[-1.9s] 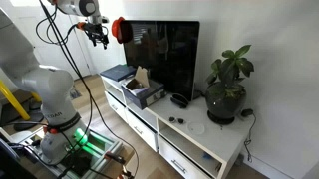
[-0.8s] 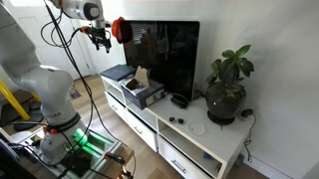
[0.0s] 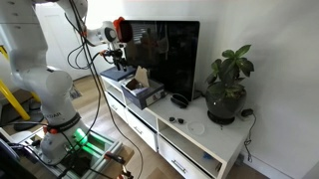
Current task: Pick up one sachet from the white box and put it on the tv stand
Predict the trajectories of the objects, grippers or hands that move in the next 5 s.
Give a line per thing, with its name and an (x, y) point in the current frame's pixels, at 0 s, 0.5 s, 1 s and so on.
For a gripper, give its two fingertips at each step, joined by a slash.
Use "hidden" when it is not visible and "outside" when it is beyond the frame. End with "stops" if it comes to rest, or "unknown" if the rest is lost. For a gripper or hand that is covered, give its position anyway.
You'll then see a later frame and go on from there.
gripper: (126, 71)/(120, 70) (131, 75)/(127, 75) (135, 79)/(131, 79) (136, 83)/(132, 82) (139, 86)/(136, 85) (139, 89)/(136, 88) (139, 91)/(136, 91) (139, 91)/(138, 91) (139, 91)/(139, 91) (138, 86)/(138, 86) (136, 80)/(136, 80)

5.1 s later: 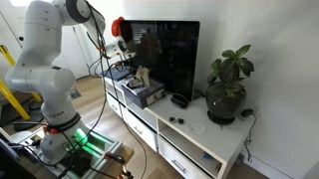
small snack sachet: (134, 83) (132, 79) (130, 77) (139, 80) (148, 86) (153, 91) (155, 93) (161, 99) (167, 105) (169, 109) (169, 110)
gripper: (136, 79)/(136, 79) (133, 75)/(133, 75) (130, 73)/(130, 73) (139, 75)/(139, 75) (148, 82)/(148, 82) (151, 86)/(151, 86) (155, 90)/(154, 90) (165, 98)/(165, 98) (169, 103)/(169, 103) (169, 105)/(169, 105) (168, 100)/(164, 100)

